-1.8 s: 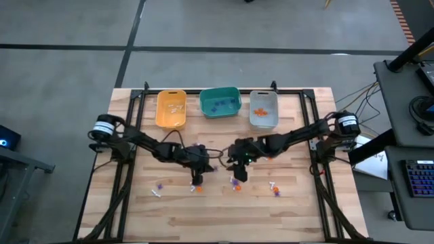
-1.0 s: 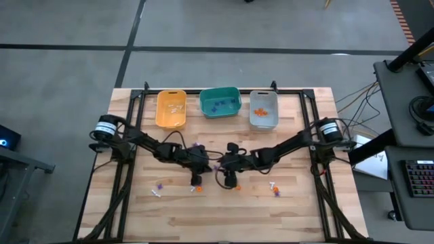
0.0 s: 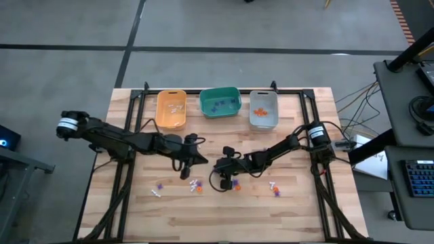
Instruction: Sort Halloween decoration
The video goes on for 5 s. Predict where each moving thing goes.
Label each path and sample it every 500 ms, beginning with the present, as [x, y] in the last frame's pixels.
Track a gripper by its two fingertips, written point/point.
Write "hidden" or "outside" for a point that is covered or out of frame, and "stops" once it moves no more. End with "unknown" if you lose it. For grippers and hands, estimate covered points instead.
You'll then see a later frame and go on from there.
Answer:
purple toy spider: [216, 168] [214, 161] hidden hidden hidden hidden hidden [230, 100] stops
white toy bone: [207, 162] [207, 161] [203, 159] [202, 157] [202, 157] [202, 155] [191, 143] hidden hidden hidden hidden
robot's left gripper: [208, 162]/[208, 162] [207, 161]/[207, 161] [203, 159]/[203, 159] [202, 157]/[202, 157] [202, 156]/[202, 156] [202, 155]/[202, 155] [184, 143]/[184, 143] [159, 144]/[159, 144] [156, 149]/[156, 149] [152, 149]/[154, 151] [152, 150]/[154, 152]
robot's right gripper: [215, 169]/[215, 166] [213, 158]/[213, 156] [213, 111]/[214, 109] [222, 96]/[223, 95] [224, 97]/[225, 95] [224, 97]/[227, 93] [231, 104]/[233, 100] [228, 119]/[230, 114] [227, 125]/[228, 120] stops

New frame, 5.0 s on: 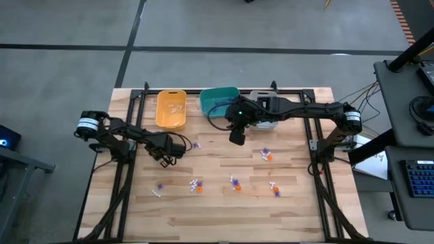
robot's left gripper: [152, 150]/[154, 152] [155, 151]/[155, 151] [166, 143]/[166, 143] [176, 118]/[176, 118] [175, 107]/[175, 107] [177, 113]/[177, 113] [178, 114]/[178, 114] [176, 114]/[177, 116] [181, 116]/[182, 120] [199, 132]/[199, 137] [204, 148]/[205, 154]
robot's right gripper: [227, 127]/[228, 122] [230, 129]/[231, 124] [242, 136]/[243, 131] [247, 146]/[247, 141] [247, 149]/[247, 143] [247, 149]/[247, 143] [246, 149]/[247, 143] [245, 148]/[246, 143] [248, 154]/[250, 149] [252, 171]/[255, 166] [265, 182]/[269, 178]

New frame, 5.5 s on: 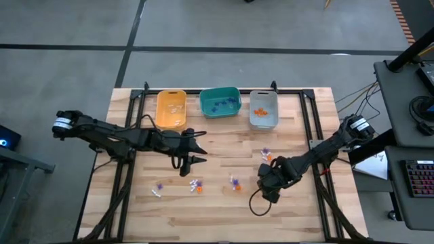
white toy bone: hidden hidden hidden hidden hidden [220, 146] [212, 141] [206, 138] stops
robot's left gripper: [207, 154]/[206, 160] [207, 154]/[206, 160] [207, 154]/[206, 160] [207, 154]/[206, 160] [207, 152]/[207, 158] [207, 152]/[207, 158] [208, 144]/[208, 151] [207, 140]/[207, 146] [206, 136]/[207, 141] [208, 139]/[208, 145] [208, 141]/[209, 142]
robot's right gripper: [271, 185]/[273, 181] [271, 184]/[272, 179] [271, 185]/[272, 180] [270, 183]/[270, 181] [263, 178]/[263, 178] [232, 158]/[232, 158] [212, 136]/[212, 136] [205, 137]/[205, 137] stops

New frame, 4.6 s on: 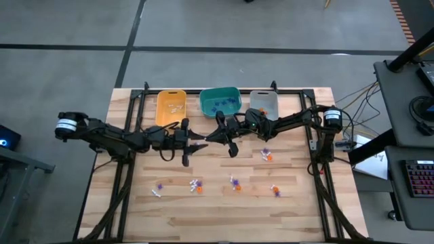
white toy bone: [205, 140] [205, 140] [204, 135] hidden hidden hidden hidden hidden hidden hidden [176, 119]
robot's left gripper: [208, 139]/[208, 144] [208, 141]/[209, 142] [203, 133]/[203, 133] [177, 110]/[177, 110] [173, 115]/[173, 115] [172, 118]/[172, 118] [172, 118]/[173, 119] [172, 115]/[173, 119] [178, 106]/[180, 110] [192, 127]/[193, 131] [194, 141]/[195, 145]
robot's right gripper: [206, 139]/[206, 139] [206, 139]/[206, 139] [208, 138]/[207, 131] [210, 130]/[210, 123] [211, 133]/[211, 126] [212, 134]/[212, 127] [212, 135]/[212, 128] [212, 136]/[212, 129] [213, 135]/[214, 128] [214, 137]/[215, 131] [211, 145]/[212, 138]

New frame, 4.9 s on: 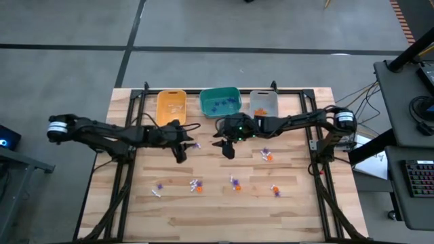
robot's left gripper: [193, 140]/[194, 144] [194, 144]/[195, 147] [193, 147]/[194, 149] [193, 149]/[194, 152] [191, 148]/[191, 151] [190, 145]/[190, 147] [191, 146]/[192, 149] [192, 145]/[193, 148] [192, 143]/[193, 146] [190, 137]/[191, 140] [188, 141]/[188, 144]
robot's right gripper: [212, 143]/[213, 137] [207, 147]/[208, 140] [206, 147]/[207, 141] [201, 146]/[202, 140] [195, 145]/[197, 137] [196, 144]/[199, 137] [198, 146]/[200, 140] [198, 147]/[199, 143] [198, 145]/[198, 145] [196, 142]/[196, 142] [200, 135]/[200, 135]

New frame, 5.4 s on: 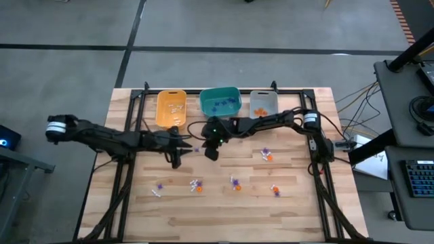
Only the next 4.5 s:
purple toy spider: [197, 150] [197, 150] [197, 150] [197, 150] [197, 150] [197, 150] [197, 149] [200, 131] hidden hidden
robot's right gripper: [202, 146]/[202, 146] [201, 152]/[202, 150] [198, 149]/[201, 145] [197, 148]/[200, 144] [196, 150]/[199, 146] [197, 148]/[197, 147] [197, 147]/[197, 147] [199, 129]/[199, 129] [224, 97]/[224, 97] [221, 99]/[224, 97]

